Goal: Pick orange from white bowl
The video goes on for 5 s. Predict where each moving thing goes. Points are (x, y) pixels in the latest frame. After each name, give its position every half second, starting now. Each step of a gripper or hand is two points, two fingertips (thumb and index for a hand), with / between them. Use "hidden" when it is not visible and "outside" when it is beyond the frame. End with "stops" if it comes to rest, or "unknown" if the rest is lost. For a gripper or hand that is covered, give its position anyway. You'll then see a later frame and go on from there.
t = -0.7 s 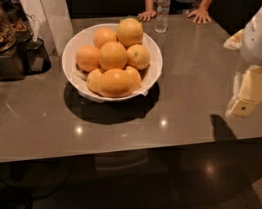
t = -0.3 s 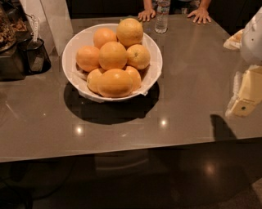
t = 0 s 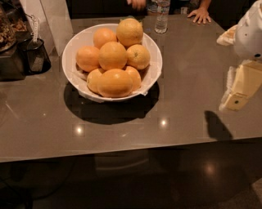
robot gripper: (221, 109)/(217, 41) (190, 97)/(182, 38) (176, 92)/(167, 37) (164, 89)/(155, 36) (153, 83)/(143, 37) (147, 77)/(140, 41) (137, 71)/(130, 38) (126, 67)/(118, 34) (117, 67)/(110, 36) (112, 68)/(106, 42) (110, 68)/(105, 43)
human hand on the left: (144, 7)/(139, 10) (154, 13)/(150, 16) (151, 11)/(148, 14) outside outside outside outside outside (101, 2)/(97, 4) outside outside

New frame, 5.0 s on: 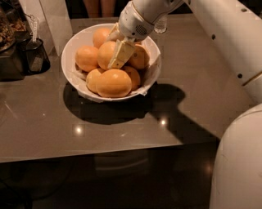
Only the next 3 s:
round orange: (112, 56) (113, 55) (114, 55) (116, 53) (120, 49) (122, 48) (126, 47)
robot gripper: (110, 68)/(105, 43) (112, 68)/(106, 42) (113, 67)/(108, 42) (117, 66)/(108, 39) (124, 63)/(108, 33) (125, 64)/(111, 31) (129, 67)/(116, 27)

